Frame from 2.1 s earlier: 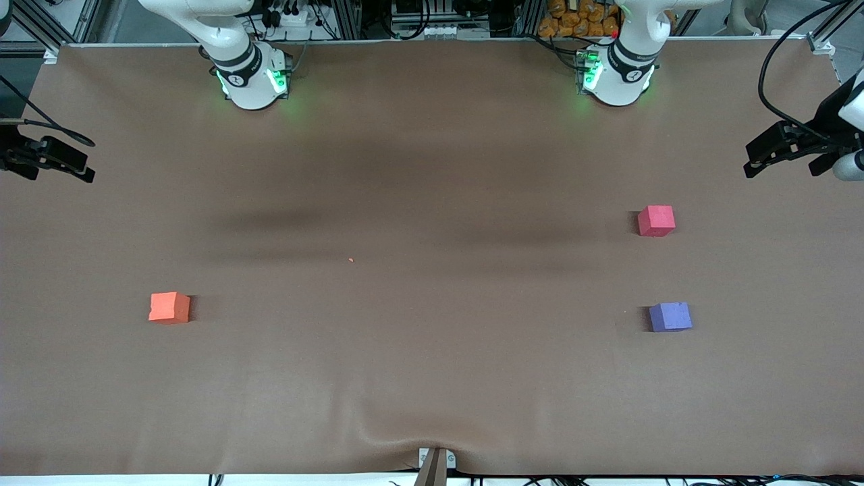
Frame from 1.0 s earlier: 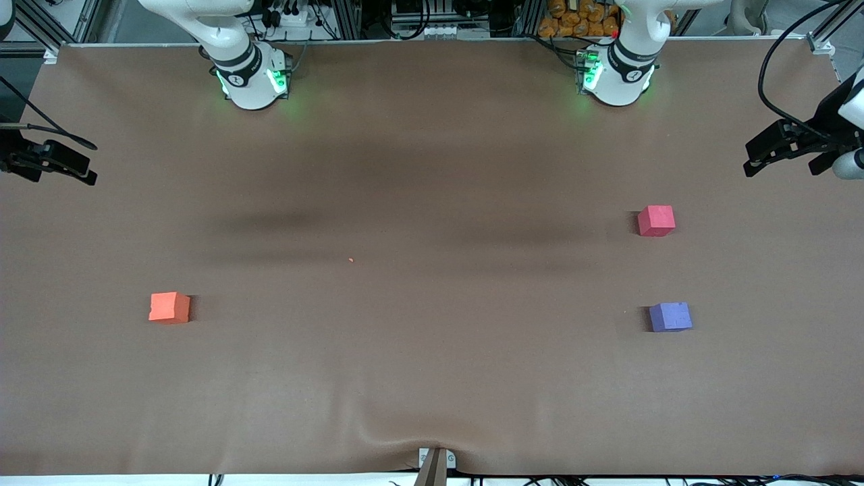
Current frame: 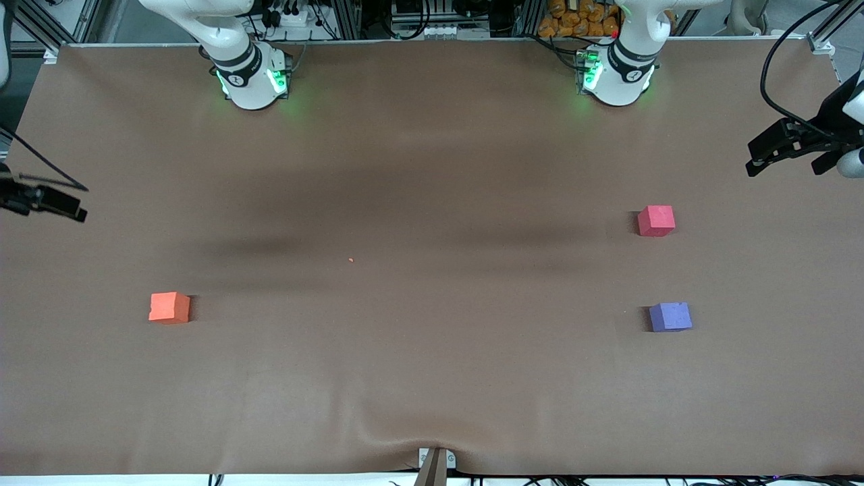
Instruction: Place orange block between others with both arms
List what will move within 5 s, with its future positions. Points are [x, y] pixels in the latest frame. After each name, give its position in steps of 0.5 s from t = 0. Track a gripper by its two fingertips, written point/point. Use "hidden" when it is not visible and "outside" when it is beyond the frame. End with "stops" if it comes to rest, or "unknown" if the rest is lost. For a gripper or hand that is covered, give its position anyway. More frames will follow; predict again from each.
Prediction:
robot's left gripper: [751, 172]/[811, 169] [751, 173]/[811, 170] [742, 176]/[800, 174] [739, 178]/[797, 177] stops
robot's right gripper: [31, 211]/[82, 217] [82, 282]/[127, 287] [104, 315]/[143, 318] [140, 330]/[178, 329] [150, 331]/[188, 329] [146, 323]/[184, 321] [135, 321]/[173, 318] [142, 319]/[180, 316] [145, 318]/[183, 314] [144, 314]/[182, 310] [155, 311]/[180, 308]

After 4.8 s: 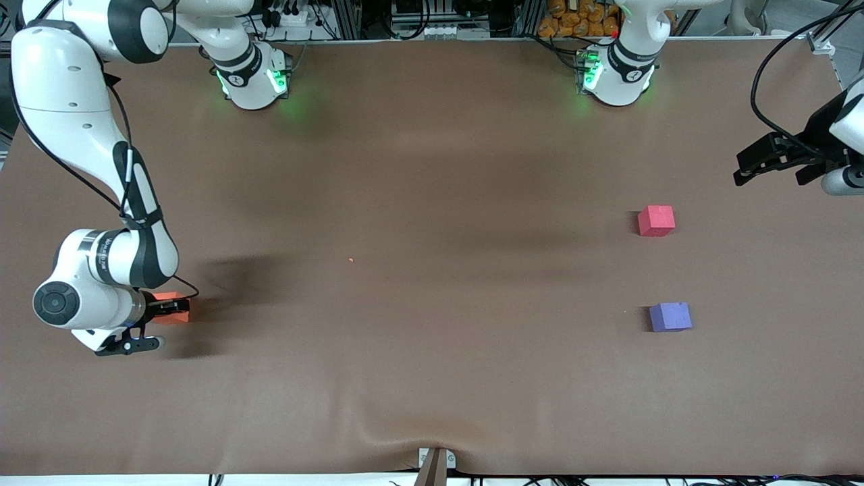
orange block: [170, 308] [187, 311] [216, 306] [289, 287] [348, 279] [405, 265] [437, 257] stops
robot's left gripper: [738, 181]/[795, 180] [738, 181]/[795, 180] [737, 182]/[794, 180] [729, 186]/[786, 185] [730, 187]/[786, 186] [728, 187]/[784, 186] [717, 192]/[772, 192] [687, 201]/[740, 204] [635, 219]/[686, 222] [558, 229]/[605, 230] [521, 232]/[567, 232]
robot's right gripper: [149, 312]/[183, 308] [166, 313]/[187, 311] [204, 307]/[226, 307] [277, 287]/[300, 286] [337, 276]/[360, 276] [402, 271]/[424, 273] [428, 255]/[448, 256] [419, 257]/[444, 260] [406, 256]/[442, 261] [310, 273]/[353, 276] [151, 304]/[198, 307]

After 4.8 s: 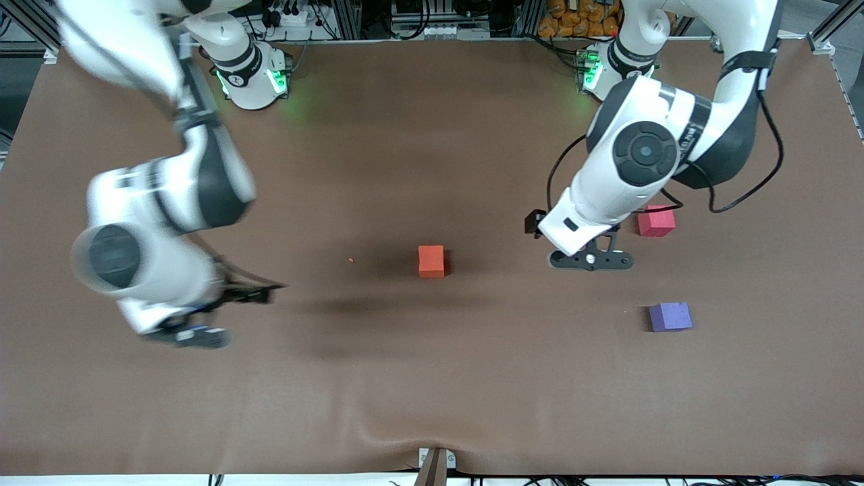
orange block: [432, 261] [432, 261] [432, 261] [432, 261] [432, 261] [432, 261] [435, 266] [458, 286] [523, 294] [603, 289] [664, 276]
robot's left gripper: [538, 234]/[584, 235] [494, 239]/[538, 237] [456, 251]/[497, 248] [425, 252]/[464, 249] [417, 258]/[454, 256] [414, 257]/[449, 256] [422, 262]/[445, 261] [438, 289]/[460, 286] [504, 295]/[528, 292] [598, 289]/[622, 288] [650, 274]/[673, 273]
robot's right gripper: [217, 293]/[262, 298] [99, 297]/[147, 299] [84, 262]/[132, 266] [49, 213]/[99, 219] [48, 201]/[99, 207] [52, 195]/[101, 201] [49, 186]/[99, 191] [24, 172]/[77, 176] [32, 166]/[84, 170] [57, 167]/[111, 168] [29, 164]/[82, 169]

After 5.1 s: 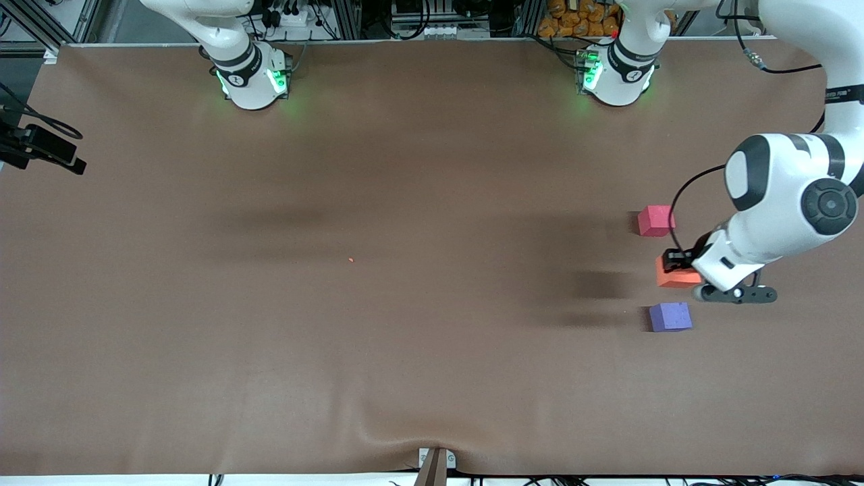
robot's left gripper: [666, 269]/[689, 270] [681, 263]/[701, 264] [678, 259]/[697, 259] [653, 261]/[672, 262] [659, 267]/[678, 267] [660, 270]/[679, 270] [658, 273]/[676, 274] [652, 275]/[683, 276] [675, 280]/[715, 280] [726, 248]/[776, 248] [769, 219]/[825, 215]

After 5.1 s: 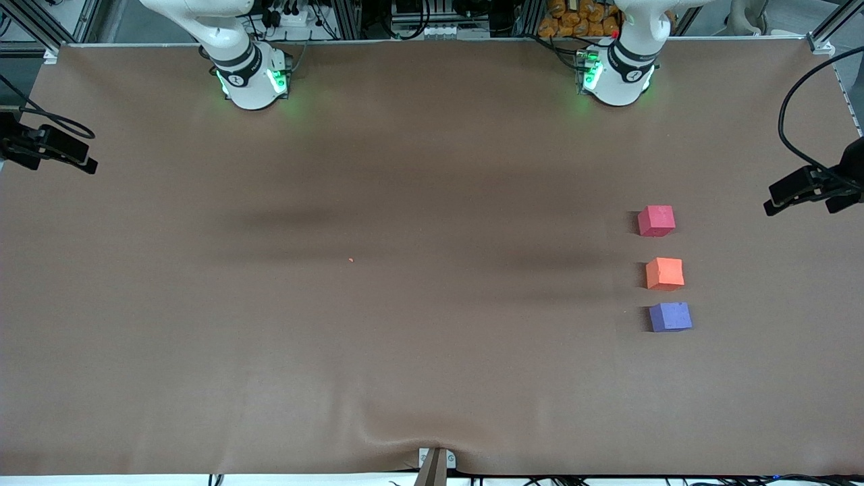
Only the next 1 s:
robot's left gripper: [769, 212]/[826, 208] [769, 173]/[830, 169] [749, 171]/[810, 169]

